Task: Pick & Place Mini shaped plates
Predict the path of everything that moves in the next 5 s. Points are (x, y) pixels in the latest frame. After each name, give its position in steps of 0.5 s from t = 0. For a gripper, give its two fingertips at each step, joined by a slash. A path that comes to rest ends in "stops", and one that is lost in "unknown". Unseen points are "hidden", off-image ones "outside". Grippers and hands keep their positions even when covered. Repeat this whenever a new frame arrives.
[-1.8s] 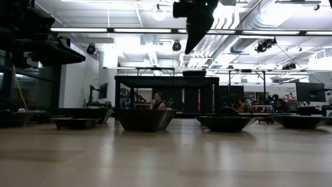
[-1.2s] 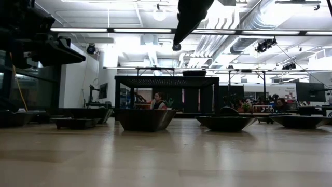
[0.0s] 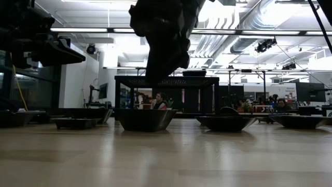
black square bowl: (145, 120) (145, 120) (145, 120) (145, 120) (145, 120) (141, 120) (137, 118) (149, 106) (171, 76) (187, 44) (192, 40)
robot's right gripper: (148, 82)/(152, 86) (133, 89)/(138, 92) (135, 99)/(140, 101) (136, 109)/(141, 110) (134, 117)/(139, 118) (135, 117)/(138, 118) (136, 116)/(137, 116) (151, 95)/(151, 95) (178, 67)/(178, 67) (190, 32)/(190, 32) (195, 37)/(195, 37)

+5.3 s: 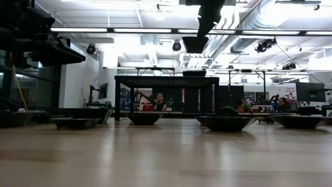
black square bowl: (195, 45) (198, 49) (195, 51) (193, 52) (194, 53) (192, 59) (195, 63) (197, 75) stops
robot's right gripper: (197, 42)/(197, 42) (200, 47)/(200, 47) (197, 48)/(197, 48) (196, 49)/(196, 49) (197, 50)/(197, 50) (195, 56)/(195, 56) (196, 59)/(196, 59) (200, 72)/(200, 72) (197, 71)/(197, 71) (197, 72)/(197, 71) (193, 64)/(193, 63)

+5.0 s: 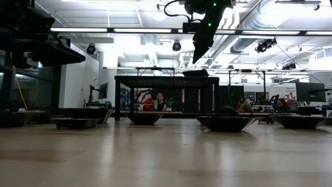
robot's right gripper: (193, 64)/(193, 63) (200, 56)/(200, 56) (219, 54)/(218, 55) (224, 47)/(223, 48) (254, 74)/(252, 73) (274, 95)/(271, 93) (257, 96)/(261, 95) (259, 99)/(266, 99) (266, 112)/(273, 110) (263, 118)/(270, 116) (262, 118)/(269, 116)

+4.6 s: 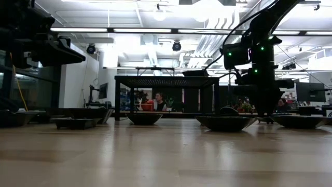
small shallow black dish: (266, 120) (266, 120) (266, 120) (266, 120) (266, 120) (266, 119) (267, 119) (263, 110) (260, 100) (233, 75) (205, 45)
robot's right gripper: (263, 118)/(270, 116) (262, 118)/(269, 116) (262, 118)/(269, 116) (262, 120)/(269, 118) (264, 124)/(271, 122) (266, 123)/(269, 122) (269, 124)/(270, 123) (269, 121)/(269, 121) (262, 100)/(262, 100) (236, 74)/(236, 74) (204, 35)/(204, 36)

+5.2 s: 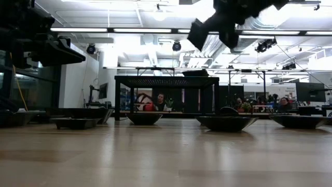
small shallow black dish: (198, 35) (177, 38) (167, 51) (165, 65) (167, 72) (168, 74) stops
robot's right gripper: (199, 29)/(199, 29) (176, 29)/(176, 29) (168, 56)/(168, 56) (168, 71)/(168, 71) (170, 74)/(170, 74) (171, 75)/(171, 75) (171, 76)/(172, 75) (169, 70)/(171, 69) (183, 53)/(184, 53) (207, 61)/(207, 62) (231, 73)/(230, 73)

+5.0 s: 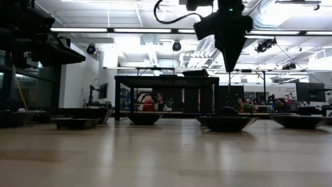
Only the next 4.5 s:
robot's right gripper: (231, 73)/(230, 73) (230, 104)/(225, 101) (224, 114)/(221, 109) (222, 113)/(218, 109) (222, 117)/(218, 112) (221, 120)/(217, 115) (219, 123)/(216, 118) (218, 122)/(217, 120) (218, 122)/(218, 121) (217, 119)/(217, 119)

